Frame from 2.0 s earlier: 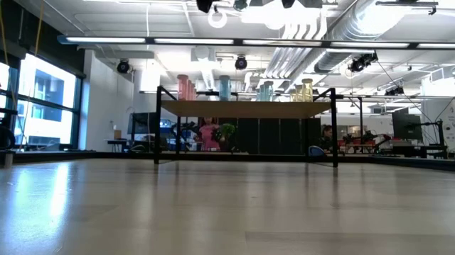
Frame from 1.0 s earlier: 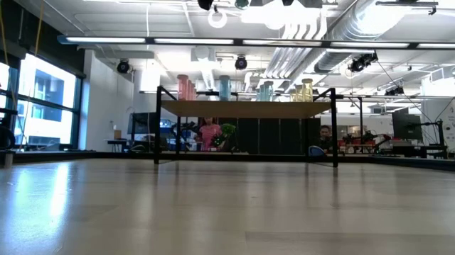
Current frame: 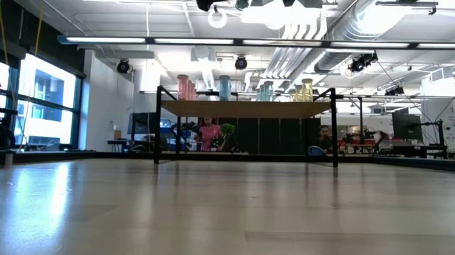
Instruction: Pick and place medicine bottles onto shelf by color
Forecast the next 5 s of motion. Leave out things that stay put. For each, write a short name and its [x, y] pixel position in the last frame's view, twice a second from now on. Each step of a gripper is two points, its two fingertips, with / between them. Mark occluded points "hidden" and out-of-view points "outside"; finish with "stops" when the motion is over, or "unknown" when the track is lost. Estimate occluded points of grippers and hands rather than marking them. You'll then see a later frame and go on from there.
blue medicine bottle: [242, 2] hidden hidden hidden [276, 56] [267, 82] [268, 88] stops
robot's left gripper: outside [250, 3]/outside outside outside [206, 19]/[209, 9] [203, 31]/[206, 21] [204, 27]/[207, 16] stops
robot's right gripper: outside outside outside outside [272, 45]/[274, 49] [262, 73]/[265, 76] [262, 80]/[266, 83] [264, 82]/[267, 84] [264, 82]/[269, 85] [263, 77]/[269, 81] [270, 59]/[275, 64]

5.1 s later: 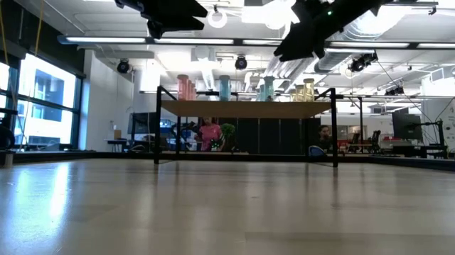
robot's left gripper: [204, 26]/[207, 15] [204, 25]/[206, 17] [204, 22]/[205, 15] [203, 21]/[205, 14] [203, 21]/[204, 15] [203, 21]/[204, 15] [203, 21]/[204, 15] [203, 21]/[204, 15] [202, 17]/[203, 8] [200, 7]/outside [198, 8]/outside
robot's right gripper: [274, 56]/[279, 61] [288, 42]/[292, 48] [314, 50]/[315, 56] [318, 67]/[317, 73] [314, 89]/[313, 92] [310, 90]/[311, 93] [307, 91]/[309, 94] [311, 90]/[311, 93] [323, 62]/[322, 70] [382, 50]/[376, 65] outside

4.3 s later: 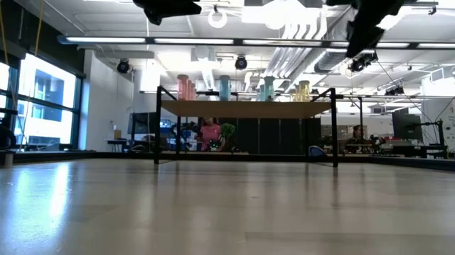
robot's left gripper: [201, 10]/outside [199, 7]/outside [198, 7]/outside [198, 8]/outside [198, 8]/outside [198, 8]/outside [198, 8]/outside [198, 8]/outside [198, 8]/outside [199, 4]/outside outside
robot's right gripper: [351, 46]/[347, 59] [444, 52]/[428, 72] outside outside outside outside outside outside outside outside outside

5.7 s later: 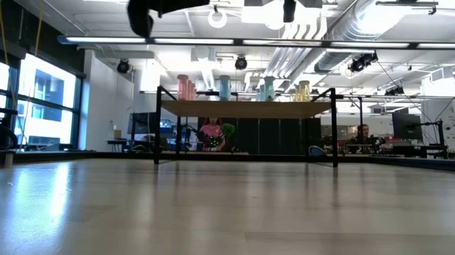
robot's left gripper: outside/[209, 0] outside/[222, 19] outside outside outside outside outside outside outside outside/[235, 2] [231, 10]/[235, 12]
robot's right gripper: outside outside outside outside outside outside outside outside outside/[224, 0] outside outside/[258, 5]

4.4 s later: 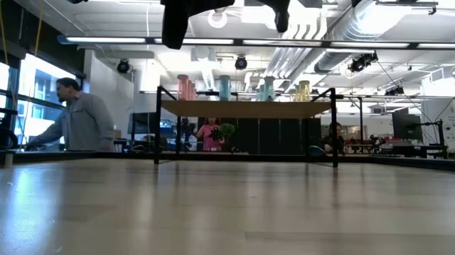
yellow medicine bottle: hidden hidden hidden [230, 15] [230, 13] [231, 9] [234, 11] [234, 11] [234, 12] [234, 12] [253, 5]
robot's left gripper: outside [231, 8]/[234, 11] [235, 11]/[239, 7] [238, 7]/[242, 3] [238, 7]/[242, 3] [238, 2]/outside [241, 4]/outside [240, 5]/[244, 0] [240, 5]/[244, 0] [238, 11]/[246, 3] [232, 16]/[242, 9]
robot's right gripper: outside outside/[258, 6] outside outside outside outside outside outside outside outside outside

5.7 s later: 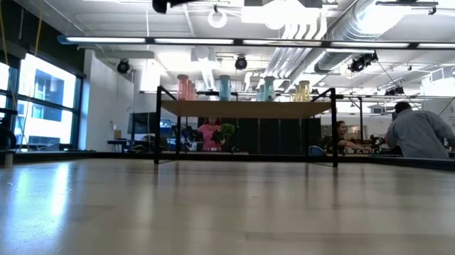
yellow medicine bottle: hidden [311, 57] [312, 70] [312, 83] [310, 89] stops
robot's right gripper: outside [301, 33]/[305, 37] [305, 61]/[309, 64] [303, 77]/[307, 79] [300, 82]/[305, 84] [301, 82]/[306, 84] [301, 82]/[306, 84] [300, 82]/[306, 84] [302, 74]/[308, 77] [304, 57]/[309, 62] [305, 26]/[306, 34]

